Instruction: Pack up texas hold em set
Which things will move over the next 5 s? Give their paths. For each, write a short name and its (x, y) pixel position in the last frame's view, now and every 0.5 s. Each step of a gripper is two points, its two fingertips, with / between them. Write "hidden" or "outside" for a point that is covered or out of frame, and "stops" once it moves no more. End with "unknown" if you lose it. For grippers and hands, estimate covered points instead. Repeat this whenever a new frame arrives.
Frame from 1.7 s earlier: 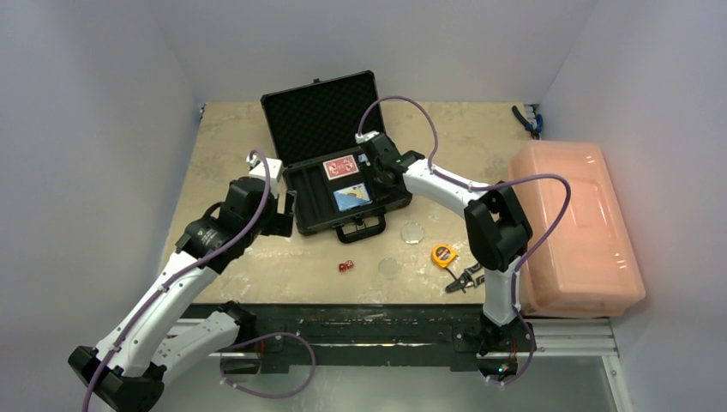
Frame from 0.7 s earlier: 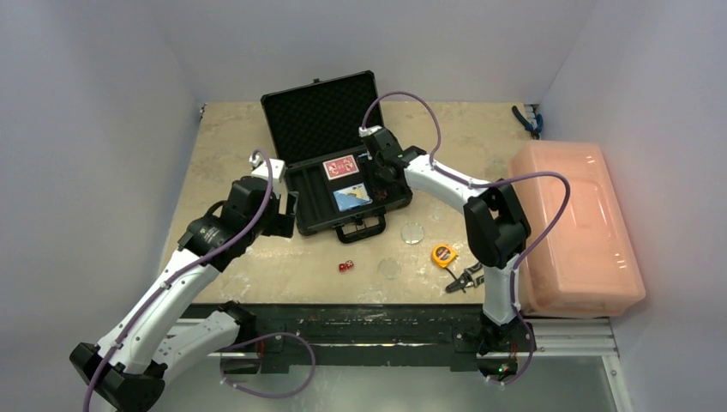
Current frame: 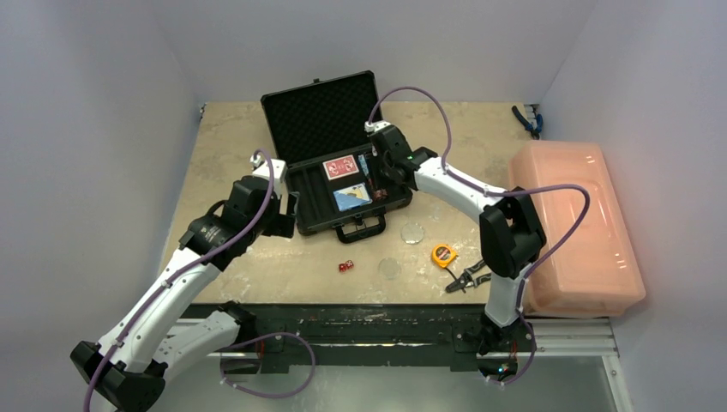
robot's right gripper: (374, 183)/(385, 180) (382, 190)/(383, 190) (382, 193)/(382, 193) (383, 194)/(383, 194) (385, 198)/(385, 198) (382, 197)/(382, 197) (379, 195)/(379, 195) (379, 193)/(379, 193) (377, 182)/(380, 181) (382, 188)/(389, 186) (365, 227)/(377, 217)

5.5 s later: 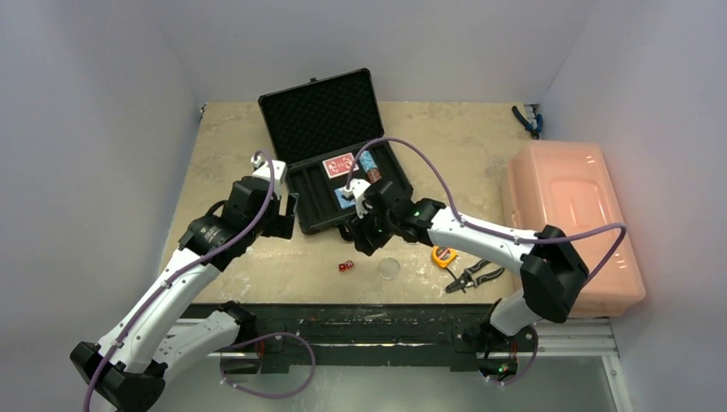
robot's right gripper: (356, 248)/(368, 236) (352, 268)/(363, 255) (351, 272)/(361, 262) (348, 270)/(356, 262) (347, 266)/(354, 259) (347, 265)/(354, 259) (350, 264)/(354, 261) (348, 262)/(352, 259) (341, 246)/(345, 243) (344, 230)/(348, 227) (364, 203)/(369, 201)

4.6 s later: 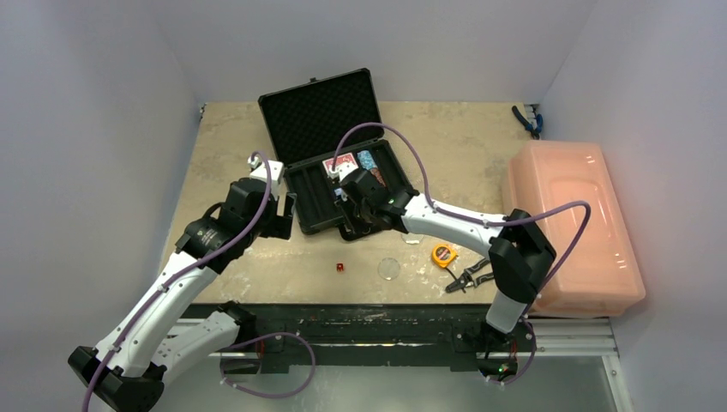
robot's right gripper: (349, 224)/(353, 221) (368, 200)/(372, 198) (380, 197)/(385, 195) (380, 195)/(384, 193) (379, 195)/(383, 193) (378, 194)/(382, 192) (376, 194)/(381, 192) (375, 194)/(383, 191) stops

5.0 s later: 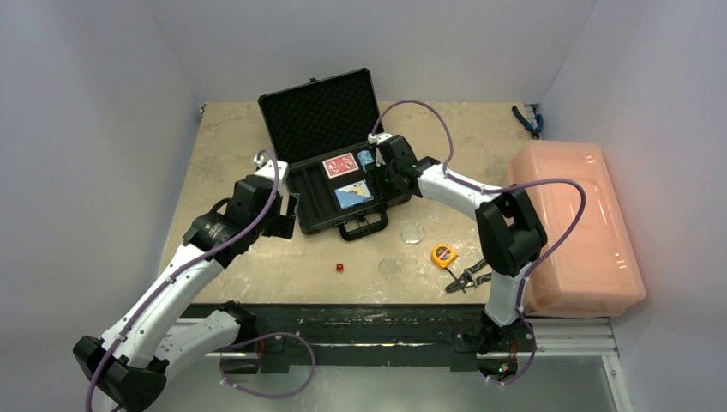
robot's left gripper: (258, 213)/(289, 220) (258, 213)/(289, 220) (258, 213)/(289, 220) (258, 213)/(289, 220) (258, 213)/(289, 220) (258, 213)/(289, 220) (257, 213)/(289, 220) (253, 214)/(286, 220) (272, 239)/(301, 241) (255, 235)/(285, 238) (251, 233)/(282, 237)
robot's right gripper: (374, 195)/(387, 190) (381, 188)/(386, 186) (381, 194)/(381, 194) (379, 194)/(379, 194) (382, 193)/(382, 193) (381, 193)/(384, 192) (381, 181)/(389, 178) (365, 210)/(380, 205) (367, 217)/(384, 213) (341, 257)/(361, 252) (333, 269)/(350, 265)

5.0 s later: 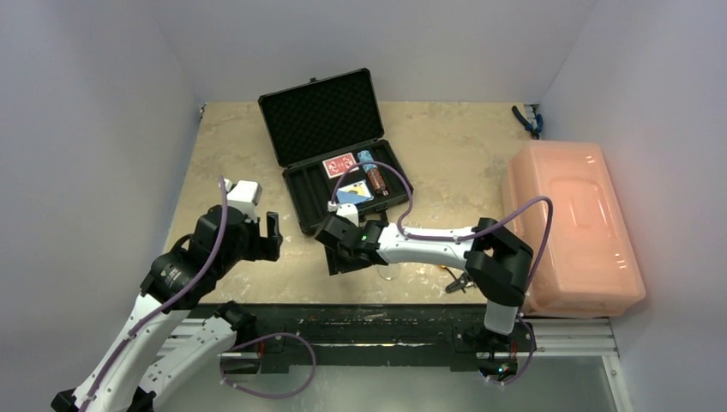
robot's left gripper: (251, 233)/(282, 237) (240, 227)/(277, 227) (230, 224)/(261, 210) (233, 200)/(249, 186) (237, 186)/(248, 175) (239, 184)/(250, 172) (249, 208)/(271, 192) (238, 238)/(272, 220) (247, 237)/(284, 231) stops
robot's right gripper: (333, 268)/(350, 265) (335, 266)/(345, 264) (339, 266)/(342, 266) (349, 239)/(352, 239) (362, 232)/(365, 232) (369, 222)/(373, 222) (375, 213)/(378, 212) (378, 199)/(381, 199) (381, 193)/(384, 193) stops

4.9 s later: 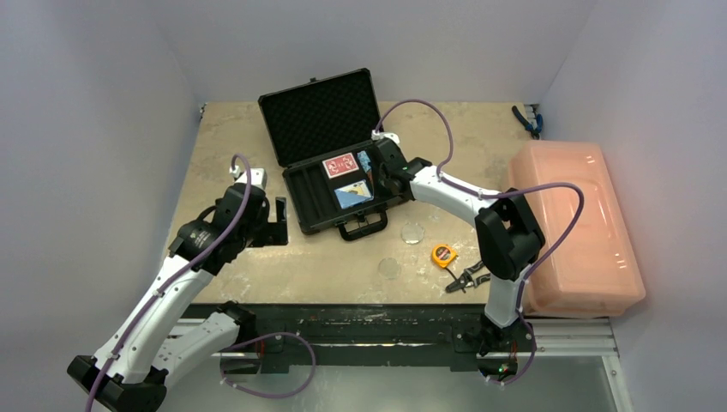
robot's left gripper: (247, 231)/(284, 231) (247, 231)/(284, 231) (246, 230)/(283, 231) (246, 231)/(283, 231) (251, 228)/(287, 229) (260, 232)/(295, 233) (306, 240)/(336, 248) (363, 253)/(383, 265) (374, 262)/(393, 275) (380, 264)/(400, 278) (382, 265)/(402, 279)
robot's right gripper: (379, 191)/(382, 190) (378, 194)/(381, 193) (374, 194)/(384, 193) (373, 182)/(390, 180) (387, 191)/(419, 190) (401, 184)/(434, 188) (424, 177)/(456, 185) (436, 169)/(469, 179) (445, 163)/(478, 175) stops

